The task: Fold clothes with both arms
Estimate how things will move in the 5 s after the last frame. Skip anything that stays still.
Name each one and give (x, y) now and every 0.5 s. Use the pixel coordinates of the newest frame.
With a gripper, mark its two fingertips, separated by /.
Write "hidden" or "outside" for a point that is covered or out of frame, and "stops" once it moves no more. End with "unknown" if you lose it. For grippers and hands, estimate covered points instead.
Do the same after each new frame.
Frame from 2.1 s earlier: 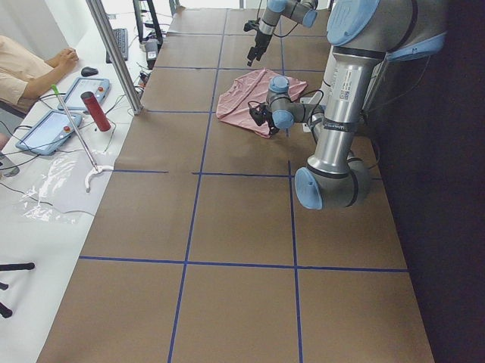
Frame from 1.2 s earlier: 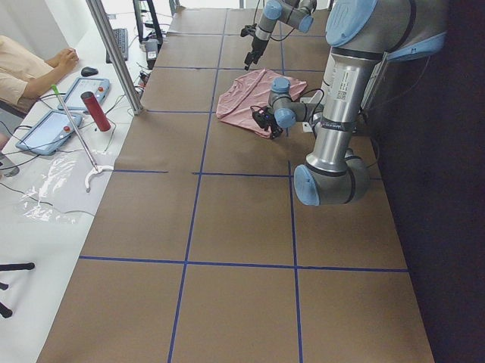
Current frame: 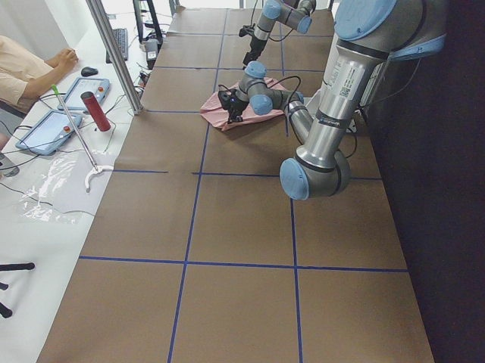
pink shirt: (243, 103) (236, 107) (229, 110) (223, 113) stops
robot's left gripper: (228, 123)/(228, 123) (185, 118)/(185, 118) (177, 121)/(176, 115) (182, 118)/(181, 109) stops
robot's right gripper: (244, 71)/(252, 65) (244, 72)/(251, 67) (244, 78)/(250, 73) (253, 91)/(257, 84) (263, 100)/(265, 91) (266, 103)/(266, 93) (267, 102)/(266, 91) (266, 93)/(265, 82) (260, 86)/(259, 75) (250, 96)/(249, 85) (249, 99)/(248, 87)

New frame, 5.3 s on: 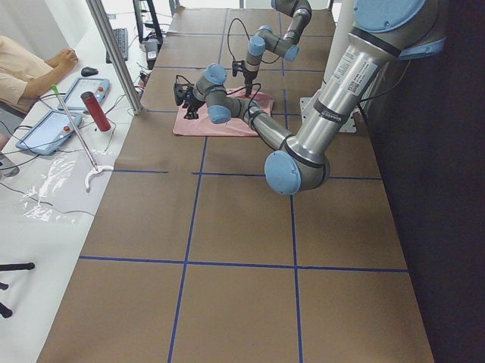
robot's left gripper: (186, 119)/(184, 109) (186, 117)/(184, 108) (185, 115)/(184, 106) (185, 115)/(184, 106) (186, 115)/(184, 106) (186, 115)/(184, 106) (187, 114)/(186, 105) (229, 110)/(225, 101) (264, 118)/(259, 110) (278, 132)/(271, 124) (279, 137)/(272, 129)
robot's right gripper: (246, 96)/(246, 84) (239, 84)/(238, 72) (243, 90)/(248, 83) (255, 97)/(262, 92) (259, 98)/(266, 93) (261, 98)/(265, 95) (264, 95)/(264, 95) stops

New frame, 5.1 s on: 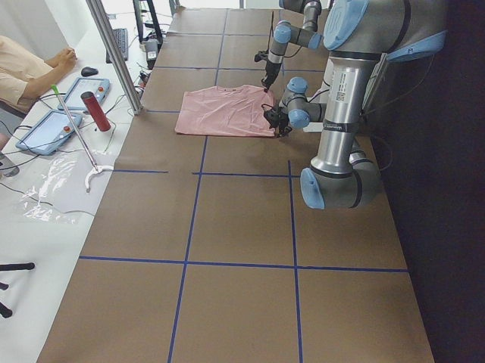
robot's left gripper: (278, 137)/(271, 129) (275, 137)/(268, 129) (275, 138)/(268, 130) (271, 132)/(271, 131) (271, 114)/(271, 114) (259, 96)/(259, 95) (224, 104)/(224, 103) (213, 114)/(213, 113) (183, 131)/(181, 123) (183, 125)/(180, 108) (221, 121)/(218, 112)
robot's right gripper: (265, 92)/(266, 92) (265, 92)/(265, 92) (265, 92)/(265, 92) (264, 92)/(264, 91) (264, 87)/(265, 87) (255, 68)/(256, 68) (225, 74)/(226, 74) (215, 82)/(215, 82) (189, 93)/(193, 90) (180, 82)/(190, 77) (188, 80)/(197, 76)

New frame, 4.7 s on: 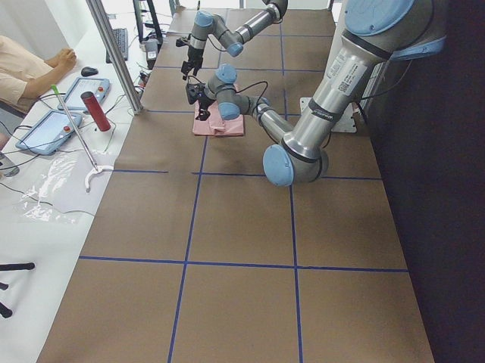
robot's left gripper: (198, 120)/(194, 103) (231, 123)/(230, 119) (225, 124)/(225, 123) (222, 126)/(222, 126) (225, 126)/(225, 126) (229, 128)/(229, 128) (225, 130)/(225, 130) (217, 129)/(217, 129) (209, 126)/(209, 126) (190, 128)/(190, 128) (169, 148)/(169, 148)
robot's right gripper: (184, 80)/(194, 76) (190, 78)/(198, 75) (192, 79)/(201, 76) (193, 80)/(201, 77) (194, 82)/(202, 78) (194, 82)/(203, 78) (195, 82)/(203, 78) (195, 83)/(203, 79) (195, 82)/(203, 78) (189, 65)/(197, 61) (193, 35)/(199, 32)

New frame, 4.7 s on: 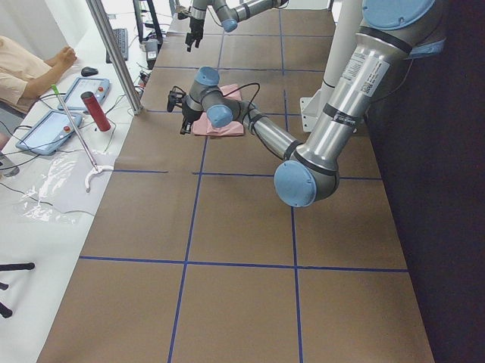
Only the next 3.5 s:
robot's left gripper: (182, 134)/(182, 134) (158, 164)/(158, 164) (146, 203)/(151, 194) (177, 230)/(185, 205) (187, 233)/(196, 207) (197, 243)/(204, 216) stops
robot's right gripper: (189, 53)/(196, 49) (200, 28)/(204, 24) (218, 12)/(218, 6) (236, 7)/(235, 1) stops

